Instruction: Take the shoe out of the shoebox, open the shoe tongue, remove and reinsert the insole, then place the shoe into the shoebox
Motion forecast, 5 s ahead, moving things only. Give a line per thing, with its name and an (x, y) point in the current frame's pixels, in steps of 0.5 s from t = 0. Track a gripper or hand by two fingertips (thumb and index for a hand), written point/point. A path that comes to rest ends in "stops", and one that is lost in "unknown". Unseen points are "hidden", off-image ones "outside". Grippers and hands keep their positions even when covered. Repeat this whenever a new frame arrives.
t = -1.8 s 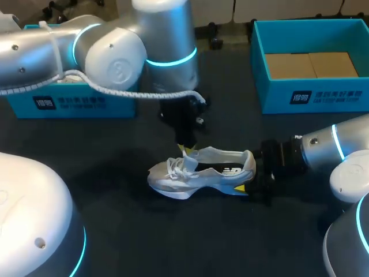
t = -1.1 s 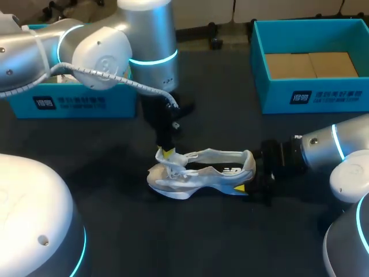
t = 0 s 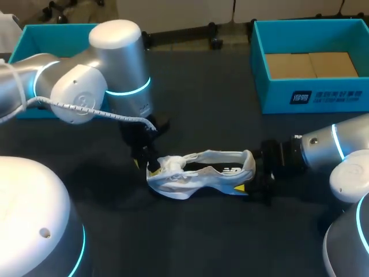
robot's left gripper: (143, 166)/(154, 175) (153, 150)/(167, 167) (163, 133)/(172, 156) (185, 132)/(187, 140) (203, 147)/(203, 148) (212, 150)/(212, 150) (212, 150)/(212, 150) (211, 160)/(211, 160) (221, 167)/(221, 167) (224, 174)/(224, 175) (223, 182)/(223, 182)

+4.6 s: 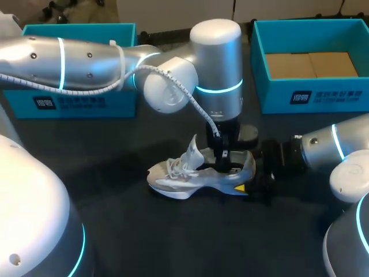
robot's left gripper: (225, 177)/(225, 177) (223, 181)/(223, 182) (223, 176)/(222, 183) (223, 174)/(220, 184) (221, 172)/(219, 182) (219, 174)/(219, 176) (218, 174)/(217, 175) (217, 168)/(217, 169) (219, 165)/(219, 166) (213, 163)/(213, 163) (209, 157)/(209, 158)

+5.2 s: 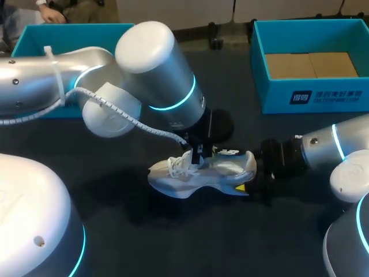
robot's left gripper: (211, 154)/(211, 155) (220, 152)/(220, 153) (228, 156)/(228, 158) (231, 145)/(230, 169) (233, 147)/(232, 176) (232, 152)/(234, 172) (233, 164)/(233, 164) (231, 169)/(231, 169) (226, 170)/(226, 170) (224, 161)/(224, 177) (229, 157)/(232, 181)

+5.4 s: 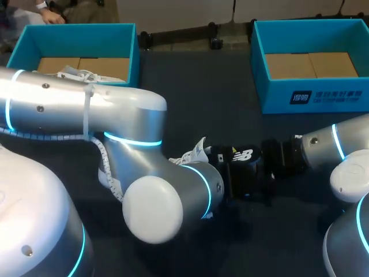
black and blue insole: (210, 164) (210, 164) (210, 164) (210, 164) (210, 164) (211, 164) (211, 164) (212, 164) (214, 161) (223, 153) (236, 142)
hand on the left: outside outside outside (17, 27)/(17, 33) (19, 26)/(19, 32) (20, 29)/(20, 34) (19, 33)/(18, 39) (18, 37)/(17, 43) outside outside outside
robot's left gripper: (232, 153)/(237, 186) (230, 149)/(236, 181) (226, 150)/(233, 176) (228, 156)/(232, 168) (231, 156)/(234, 166) (232, 160)/(236, 169) (231, 157)/(235, 166) (230, 158)/(231, 161) (230, 157)/(231, 159) (242, 143)/(243, 144) (250, 132)/(251, 133)

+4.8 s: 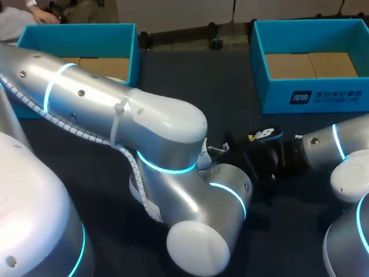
black and blue insole: (234, 147) (240, 135) (246, 122) (251, 102) (253, 87) (254, 79) (254, 76) (251, 72) (244, 57) (247, 60) (249, 64)
hand on the right: (39, 23)/(49, 25) outside outside outside outside outside outside outside outside outside (1, 47)/(5, 52)
robot's left gripper: (250, 138)/(250, 139) (249, 124)/(250, 125) (259, 110)/(259, 112) (269, 89)/(269, 91) (270, 70)/(271, 72) (272, 59)/(273, 60) (268, 57)/(269, 59) (265, 49)/(266, 50) (256, 28)/(256, 28) stops

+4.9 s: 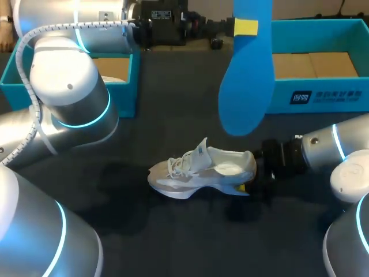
black and blue insole: (248, 62) (251, 70) (254, 78) (257, 87) (259, 92) stops
robot's left gripper: (257, 28)/(257, 27) (259, 31)/(259, 31) (265, 46)/(266, 46) (267, 54)/(267, 53) (267, 57)/(267, 56) stops
robot's right gripper: (236, 188)/(235, 166) (236, 188)/(235, 166) (236, 188)/(235, 166) (236, 188)/(235, 166) (236, 190)/(235, 164) (241, 186)/(241, 160) (249, 182)/(248, 155) (249, 182)/(250, 154) (250, 178)/(251, 149) (253, 174)/(253, 146) (252, 172)/(252, 144)

